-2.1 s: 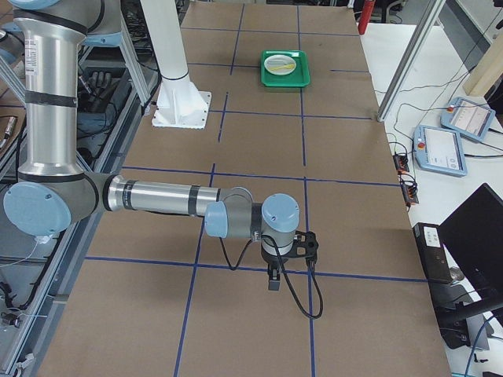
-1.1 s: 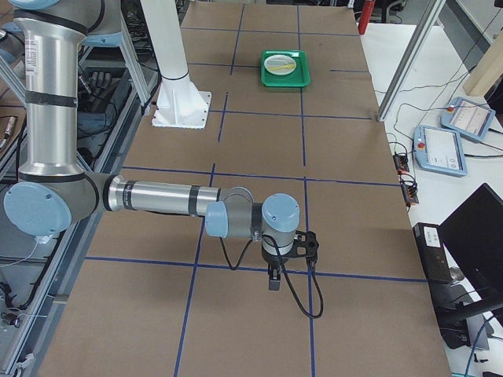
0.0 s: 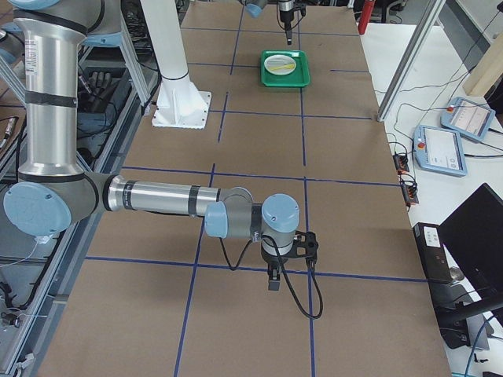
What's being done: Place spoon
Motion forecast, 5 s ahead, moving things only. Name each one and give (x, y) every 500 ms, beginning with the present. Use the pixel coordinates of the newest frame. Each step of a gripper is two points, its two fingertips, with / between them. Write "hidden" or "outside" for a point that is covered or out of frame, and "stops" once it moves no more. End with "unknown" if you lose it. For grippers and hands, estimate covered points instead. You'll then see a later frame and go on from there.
right gripper: (289, 45)/(289, 42) (285, 58)/(285, 55) (282, 67)/(282, 64) (282, 68)/(282, 65) (282, 69)/(282, 66) (282, 69)/(282, 66) (282, 69)/(282, 67) (281, 69)/(281, 67) (281, 69)/(281, 67) (282, 68)/(282, 66) (286, 66)/(286, 64)

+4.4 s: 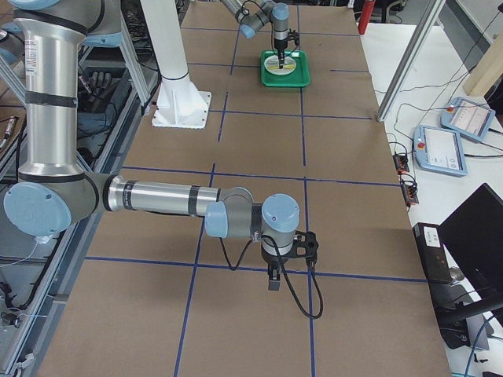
yellow plastic spoon: (281, 67) (285, 64) (288, 65) (286, 73) (284, 80) stops
right gripper: (281, 68)/(281, 67) (285, 66)/(285, 64) (287, 67)/(287, 65) (285, 74)/(285, 73) (283, 82)/(283, 80) (288, 75)/(288, 73) (292, 64)/(292, 61) (289, 42)/(289, 40) (285, 20)/(285, 18) (284, 8)/(284, 6) outside

